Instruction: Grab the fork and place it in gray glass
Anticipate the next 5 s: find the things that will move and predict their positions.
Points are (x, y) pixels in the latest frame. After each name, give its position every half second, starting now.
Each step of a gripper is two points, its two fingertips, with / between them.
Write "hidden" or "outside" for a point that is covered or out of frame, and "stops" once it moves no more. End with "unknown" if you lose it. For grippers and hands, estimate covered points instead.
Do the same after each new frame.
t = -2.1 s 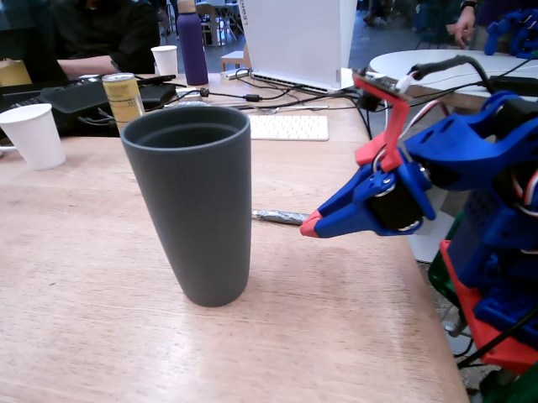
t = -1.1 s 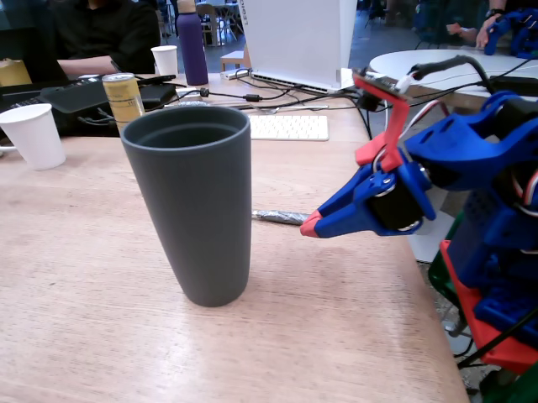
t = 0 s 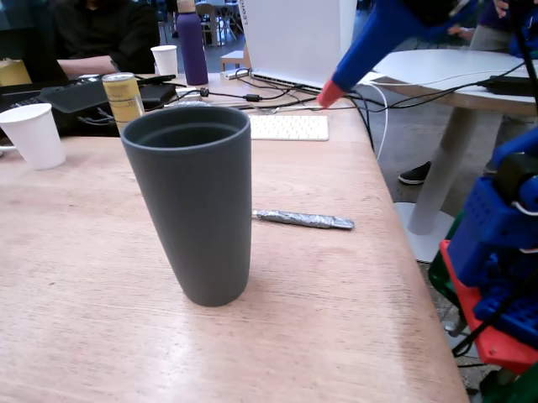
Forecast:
gripper: (321, 103)/(321, 103) (334, 90)/(334, 90) (323, 109)/(323, 109) (283, 155)/(283, 155) (254, 166)/(254, 166) (259, 180)/(259, 180) (267, 181)/(255, 198) (277, 205)/(263, 229) (277, 215)/(267, 240) (277, 216)/(269, 236) (276, 216)/(275, 219)

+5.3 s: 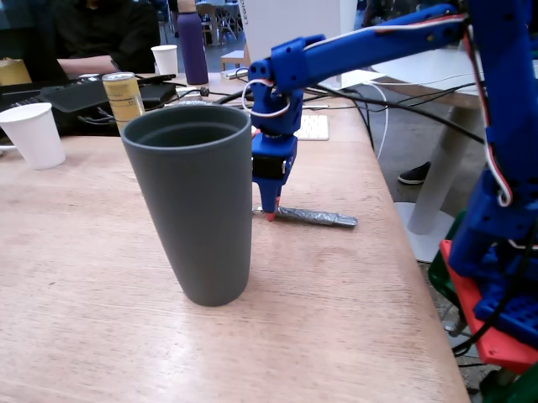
fork with taped handle: (282, 213) (279, 144) (274, 78) (279, 52) (232, 30) (186, 27) (140, 37) (108, 57) (117, 128) (156, 197) (161, 197)
tall gray glass: (196, 204) (196, 204) (196, 204) (196, 204) (196, 204) (194, 207) (190, 213) (187, 216) stops
gripper: (275, 207)/(273, 210) (270, 134)/(268, 137) (271, 74)/(269, 77) (271, 40)/(269, 43) outside outside outside (86, 30)/(80, 32) (105, 102)/(100, 107) (109, 99)/(63, 151) (85, 46)/(19, 84)

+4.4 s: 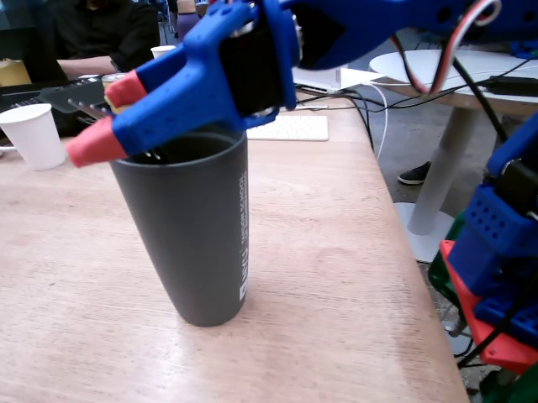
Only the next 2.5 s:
fork with taped handle: (156, 196) (155, 198) (188, 193) (215, 188) stops
gripper: (109, 99)/(64, 150) (102, 85)/(51, 133) outside outside (256, 20)/(234, 18) (269, 94)/(252, 113)

